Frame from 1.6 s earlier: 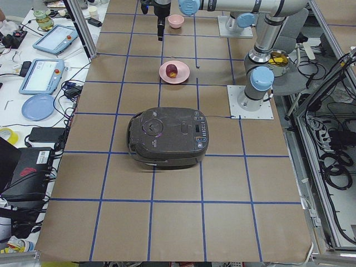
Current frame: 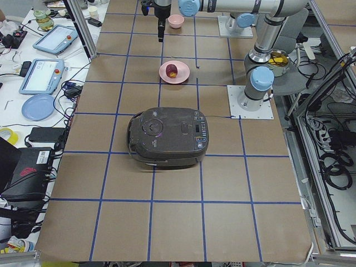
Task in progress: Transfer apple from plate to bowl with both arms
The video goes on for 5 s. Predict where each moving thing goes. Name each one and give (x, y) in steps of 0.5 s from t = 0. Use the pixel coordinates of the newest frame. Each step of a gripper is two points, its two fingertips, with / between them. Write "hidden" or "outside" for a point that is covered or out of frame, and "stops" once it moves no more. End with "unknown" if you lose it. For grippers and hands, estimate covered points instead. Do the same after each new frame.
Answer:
red apple: (172, 71) (172, 71) (172, 71) (172, 71) (172, 72) (169, 68) (165, 63) (164, 57) (163, 52) (164, 47) (167, 43)
small pink bowl: (176, 21) (176, 21) (176, 21) (176, 21) (176, 21) (176, 21) (176, 22) (174, 28) (173, 35) (172, 39) (172, 41)
left gripper: (161, 42)/(161, 38) (159, 51)/(159, 46) (165, 66)/(165, 60) (169, 75)/(169, 69) (169, 77)/(170, 70) (166, 73)/(167, 67) (162, 68)/(163, 61) (162, 62)/(162, 55) (161, 56)/(162, 50) (162, 51)/(163, 45) (165, 48)/(166, 41)
right gripper: outside outside outside outside (176, 21)/(176, 17) (176, 20)/(176, 17) (175, 20)/(175, 18) (174, 26)/(174, 24) (172, 32)/(172, 30) (172, 34)/(172, 31) (172, 31)/(172, 28)

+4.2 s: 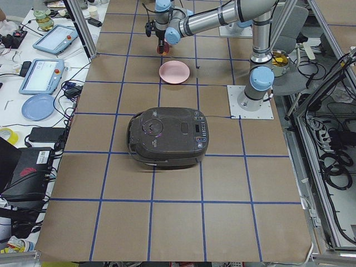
red apple: (163, 49) (165, 45) (168, 42) (170, 40) (171, 38) (172, 40) stops
left gripper: (161, 53)/(161, 47) (164, 49)/(164, 43) (167, 46)/(167, 39) (169, 44)/(169, 37) (171, 42)/(171, 36) (172, 42)/(172, 36) (171, 42)/(171, 37) (168, 41)/(168, 36) (164, 42)/(164, 38) (161, 44)/(161, 39) (160, 44)/(160, 39)

